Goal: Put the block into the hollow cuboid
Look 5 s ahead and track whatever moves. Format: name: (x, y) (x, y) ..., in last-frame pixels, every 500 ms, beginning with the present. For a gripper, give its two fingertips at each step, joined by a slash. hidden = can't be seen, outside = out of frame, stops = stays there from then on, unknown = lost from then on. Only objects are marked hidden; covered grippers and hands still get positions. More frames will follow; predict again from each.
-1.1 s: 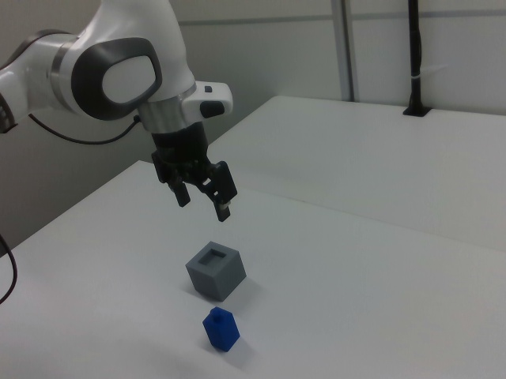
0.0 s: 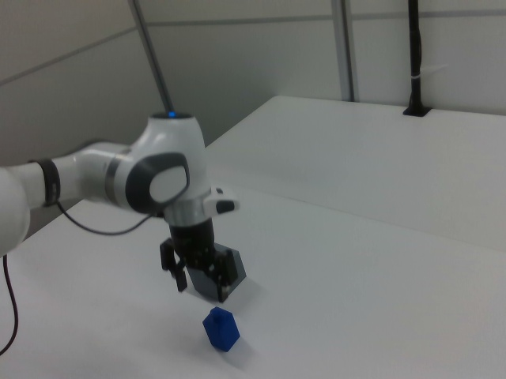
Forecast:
blue block: (221, 329) (221, 329) (221, 329) (221, 329) (220, 330) (216, 295) (212, 260) (210, 250) stops
gripper: (223, 299)/(186, 289) (232, 329)/(199, 319) (230, 334)/(202, 324) (235, 322)/(216, 315) (234, 322)/(218, 315) (230, 291)/(213, 284) (225, 245)/(208, 240) (216, 237)/(200, 233) (220, 240)/(206, 236) (219, 242)/(205, 237) (221, 221)/(195, 211)

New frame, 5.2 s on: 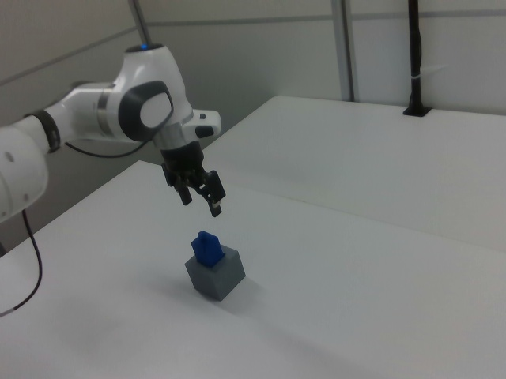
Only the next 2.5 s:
gripper: (218, 215)/(191, 204) (216, 231)/(184, 215) (220, 245)/(185, 227) (217, 247)/(182, 231) (235, 238)/(199, 222) (235, 235)/(199, 220)

